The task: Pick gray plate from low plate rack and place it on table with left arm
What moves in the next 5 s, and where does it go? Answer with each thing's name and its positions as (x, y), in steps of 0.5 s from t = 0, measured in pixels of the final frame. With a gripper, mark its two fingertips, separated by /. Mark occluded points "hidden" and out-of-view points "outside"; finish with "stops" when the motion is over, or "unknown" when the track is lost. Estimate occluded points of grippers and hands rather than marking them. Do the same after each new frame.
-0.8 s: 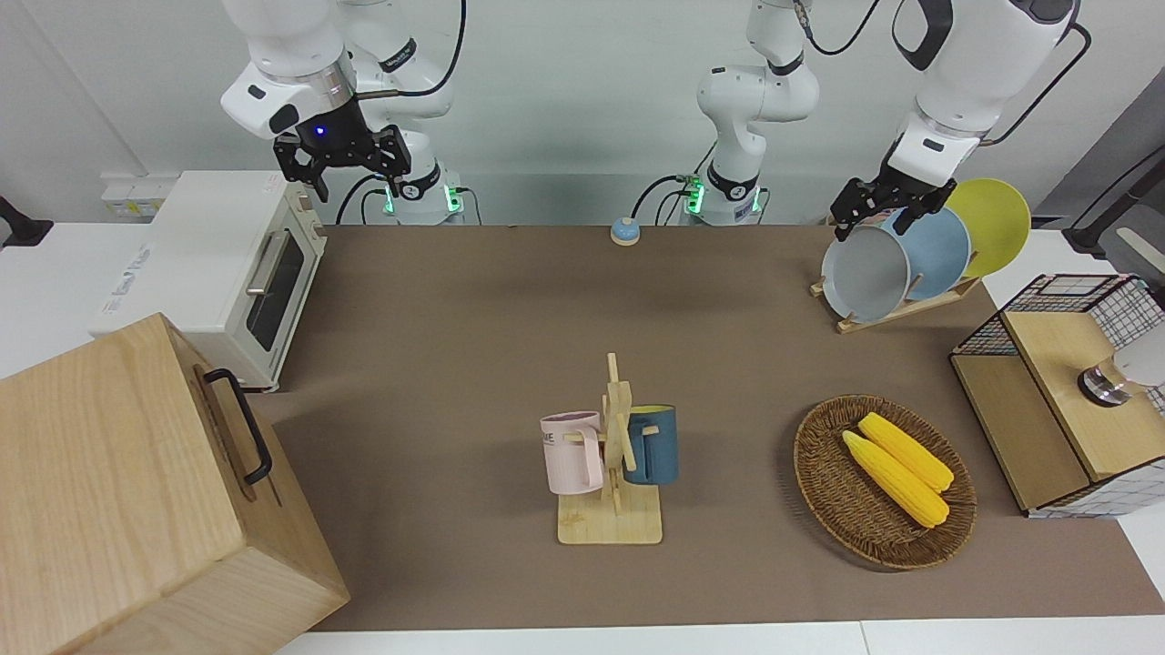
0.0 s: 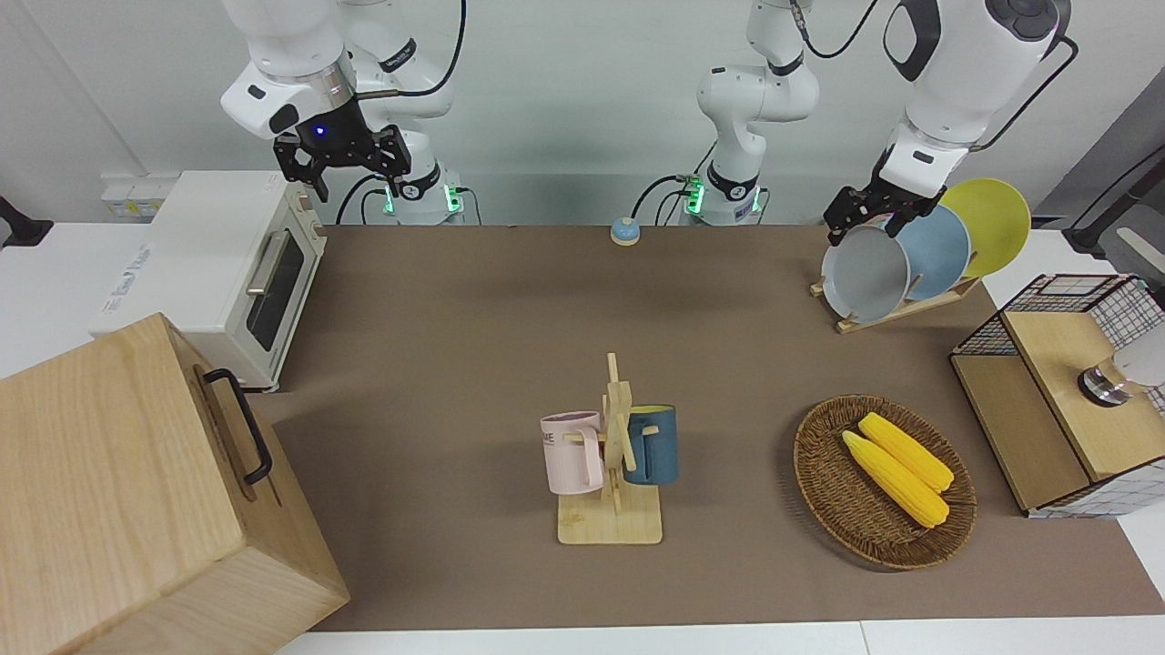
gray plate: (865, 275) (865, 275) (865, 275) (865, 275) (865, 274) (868, 273) (870, 271) (877, 257) (844, 257) (800, 267) (759, 282)
right gripper: (834, 244)/(892, 237) (849, 251)/(909, 239) (863, 257)/(925, 242) (862, 264)/(913, 255) (862, 271)/(902, 265) (871, 266)/(897, 263) (879, 262)/(892, 260) (886, 245)/(897, 243) (865, 242)/(875, 244) (829, 251)/(838, 255) (792, 265)/(800, 272)

